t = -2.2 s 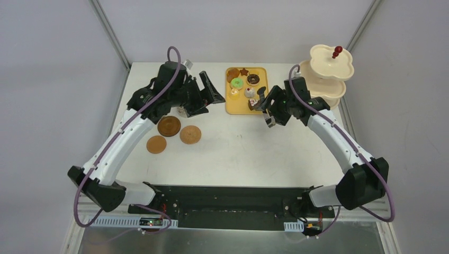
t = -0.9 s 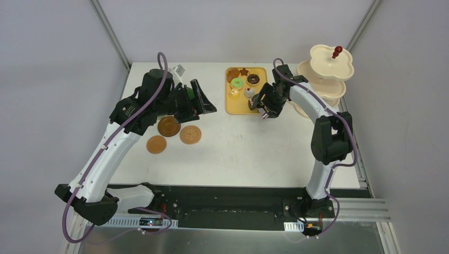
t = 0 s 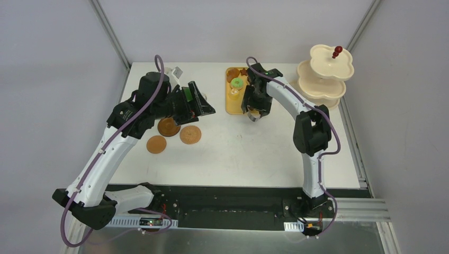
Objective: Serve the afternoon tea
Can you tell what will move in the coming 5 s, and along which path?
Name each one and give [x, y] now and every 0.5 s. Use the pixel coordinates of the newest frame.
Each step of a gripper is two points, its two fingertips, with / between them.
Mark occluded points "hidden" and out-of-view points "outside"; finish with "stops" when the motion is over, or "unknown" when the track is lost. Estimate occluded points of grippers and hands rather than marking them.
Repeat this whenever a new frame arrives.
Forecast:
black-tipped metal tongs: [253, 107] [253, 110] [253, 111] [254, 111] [254, 110] [253, 111] [253, 113] stops
robot's right gripper: [244, 113]/[258, 115] [245, 118]/[259, 118] [246, 118]/[259, 118] [246, 120]/[260, 119] [246, 114]/[259, 114] [245, 116]/[258, 115] [245, 119]/[261, 118] [245, 120]/[259, 119] stops

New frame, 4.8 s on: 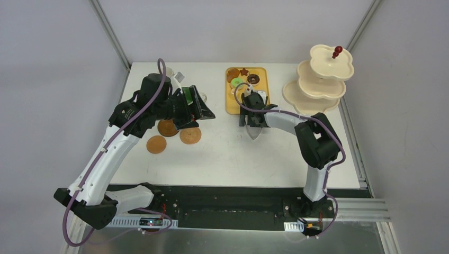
black-tipped metal tongs: [254, 116] [252, 116] [250, 115] [248, 115] [248, 117] [245, 119] [242, 119] [240, 119] [248, 114] [259, 107] [256, 107]
robot's left gripper: [200, 123]/[215, 115] [200, 123]/[214, 115] [215, 121]/[226, 109] [233, 114]/[245, 103] [241, 108]/[243, 106] [237, 105]/[240, 103] [232, 113]/[234, 110] [231, 110]/[233, 107] [224, 106]/[235, 95] [212, 108]/[224, 99] [209, 109]/[222, 100]
robot's right gripper: [243, 124]/[261, 122] [240, 121]/[258, 119] [240, 116]/[255, 115] [239, 124]/[252, 122] [237, 127]/[252, 123] [235, 126]/[249, 127] [233, 129]/[247, 129] [230, 124]/[244, 124] [241, 117]/[256, 119] [255, 113]/[271, 114] [251, 110]/[267, 111]

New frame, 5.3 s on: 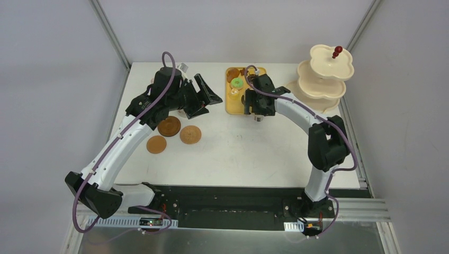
black-tipped metal tongs: [254, 107] [255, 106] [255, 106] [254, 109] [254, 112] [254, 114] [253, 115] [248, 115] [250, 116] [245, 113] [240, 112]
robot's left gripper: [209, 109]/[221, 100] [210, 111]/[222, 102] [210, 112]/[222, 103] [209, 112]/[221, 103] [209, 113]/[221, 104] [209, 113]/[221, 104] [212, 118]/[223, 108] [225, 116]/[236, 105] [237, 117]/[247, 106] [241, 109]/[243, 107] [228, 100]/[231, 99]
robot's right gripper: [246, 113]/[262, 112] [247, 114]/[262, 112] [247, 114]/[261, 112] [247, 114]/[260, 112] [245, 117]/[262, 115] [244, 120]/[262, 118] [247, 124]/[265, 121] [243, 124]/[258, 121] [243, 126]/[257, 122] [244, 126]/[258, 126] [246, 129]/[259, 131]

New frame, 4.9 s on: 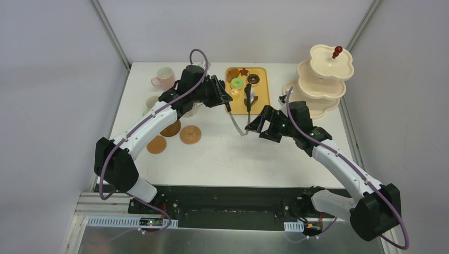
black-tipped metal tongs: [240, 111] [241, 116] [241, 118] [239, 118] [237, 118] [238, 117] [237, 118] [242, 113] [256, 105] [261, 103] [256, 102]
robot's left gripper: [229, 100]/[232, 99] [229, 107]/[232, 105] [229, 108]/[232, 106] [229, 107]/[232, 105] [228, 108]/[231, 106] [228, 108]/[231, 105] [227, 111]/[230, 108] [222, 104]/[238, 90] [203, 104]/[221, 94] [200, 106]/[218, 96] [199, 106]/[217, 96]
robot's right gripper: [245, 130]/[258, 133] [242, 123]/[255, 125] [234, 123]/[247, 122] [233, 118]/[245, 119] [226, 125]/[241, 122] [225, 120]/[242, 118] [225, 122]/[238, 121] [233, 114]/[246, 116] [256, 102]/[268, 109] [253, 103]/[265, 111] [250, 103]/[263, 110]

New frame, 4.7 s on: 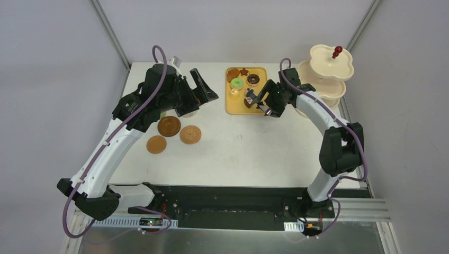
black-tipped metal tongs: [260, 104] [253, 100] [251, 102] [251, 102] [252, 102] [256, 100] [268, 97] [286, 98] [301, 102] [310, 103] [312, 104]
robot's right gripper: [252, 104]/[265, 112] [245, 102]/[259, 108] [243, 108]/[259, 109] [243, 107]/[258, 107] [243, 107]/[257, 107] [247, 106]/[261, 106] [256, 101]/[270, 102] [274, 100]/[289, 103] [290, 106]/[304, 111] [298, 106]/[313, 111] [302, 107]/[317, 111]

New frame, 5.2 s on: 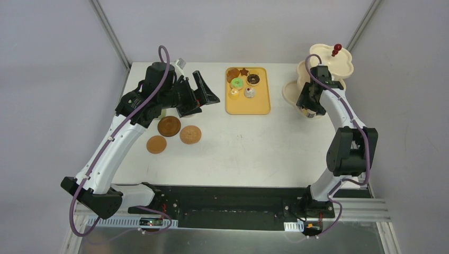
black-tipped metal tongs: [313, 104] [312, 105] [311, 106] [309, 110] [307, 112] [291, 110] [276, 109] [268, 97] [260, 88] [259, 94] [258, 100]
robot's left gripper: [202, 108]/[219, 99] [202, 108]/[219, 99] [202, 108]/[219, 99] [202, 108]/[219, 99] [202, 108]/[218, 99] [199, 111]/[215, 103] [190, 114]/[208, 109] [197, 109]/[216, 106] [200, 98]/[219, 97] [202, 92]/[221, 91] [201, 91]/[220, 90]
robot's right gripper: [302, 107]/[317, 111] [302, 109]/[316, 112] [301, 110]/[316, 113] [299, 116]/[315, 118] [300, 114]/[317, 117] [288, 118]/[304, 118] [271, 112]/[285, 110] [264, 103]/[276, 97] [257, 94]/[269, 89] [256, 99]/[267, 93] [255, 106]/[267, 99]

